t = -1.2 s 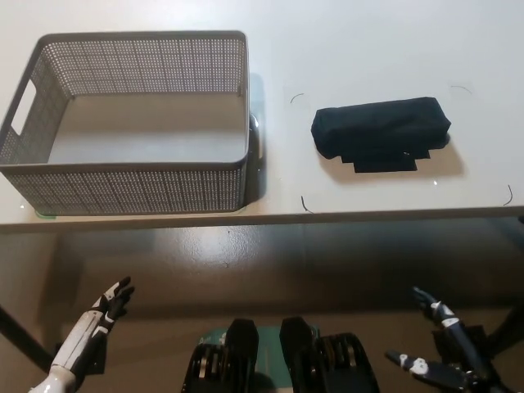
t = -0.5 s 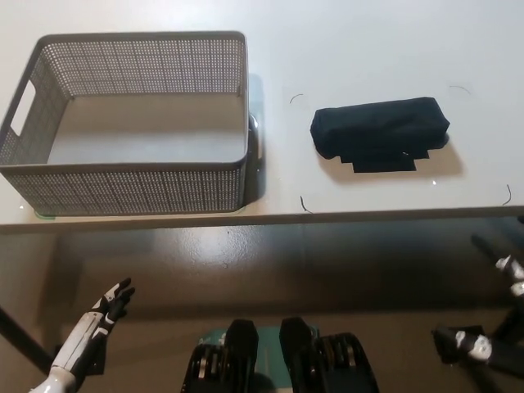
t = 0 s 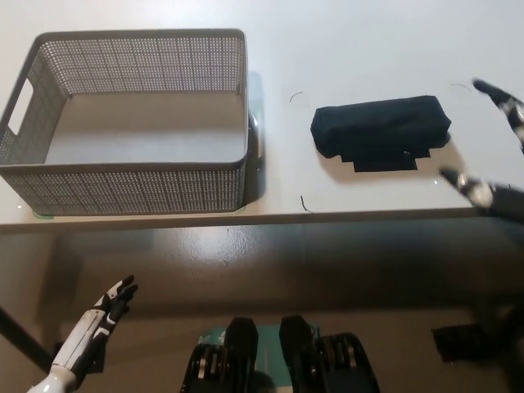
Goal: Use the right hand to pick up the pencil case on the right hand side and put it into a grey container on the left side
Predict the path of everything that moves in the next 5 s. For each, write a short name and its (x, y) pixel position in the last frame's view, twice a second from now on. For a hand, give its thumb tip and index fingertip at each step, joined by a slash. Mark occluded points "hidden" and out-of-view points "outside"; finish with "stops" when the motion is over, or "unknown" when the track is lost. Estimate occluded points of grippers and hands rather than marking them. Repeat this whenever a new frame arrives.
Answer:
black fabric pencil case: (381, 128) (381, 128) (381, 128) (381, 128) (381, 128) (379, 128) (375, 128) (375, 128) (382, 123) (371, 79) (304, 7)
left hand: (129, 308)/(133, 276) (128, 312)/(134, 282) (129, 314)/(135, 286) (131, 316)/(138, 288) (133, 318)/(141, 289) (135, 318)/(143, 289) (136, 315)/(144, 286) (139, 311)/(146, 281) stops
right hand: (440, 170)/(473, 82) (398, 127)/(412, 67) (377, 121)/(388, 59) (379, 112)/(386, 49) (372, 125)/(379, 67) (355, 142)/(361, 91) (339, 159)/(343, 113) (341, 152)/(346, 112) (348, 129)/(356, 101) (328, 73)/(343, 53) (249, 2)/(269, 0)

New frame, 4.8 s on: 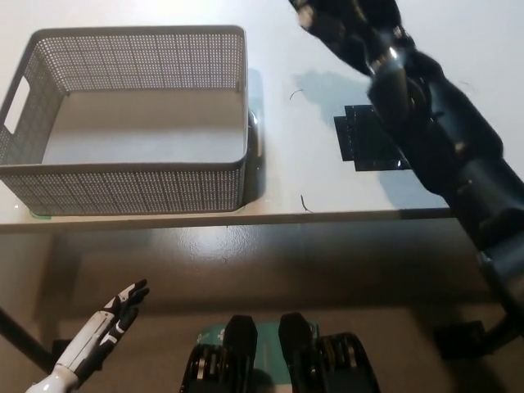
black fabric pencil case: (347, 18) (221, 6) (130, 19) (138, 49) (138, 98) (113, 155) stops
left hand: (138, 309)/(147, 280) (140, 313)/(149, 281) (147, 315)/(156, 281) (153, 313)/(161, 278) (154, 312)/(163, 277) (156, 310)/(163, 274) (157, 314)/(165, 278) (157, 321)/(165, 286) (156, 326)/(162, 291) (152, 327)/(159, 296) (141, 334)/(147, 304)
right hand: (298, 7)/(315, 0) (161, 0)/(183, 0) (72, 4)/(96, 0) (90, 23)/(111, 0) (109, 55)/(125, 0) (122, 85)/(138, 0) (200, 122)/(211, 30) (296, 156)/(327, 67) (371, 266)/(408, 194) (388, 344)/(424, 291) (396, 332)/(430, 290)

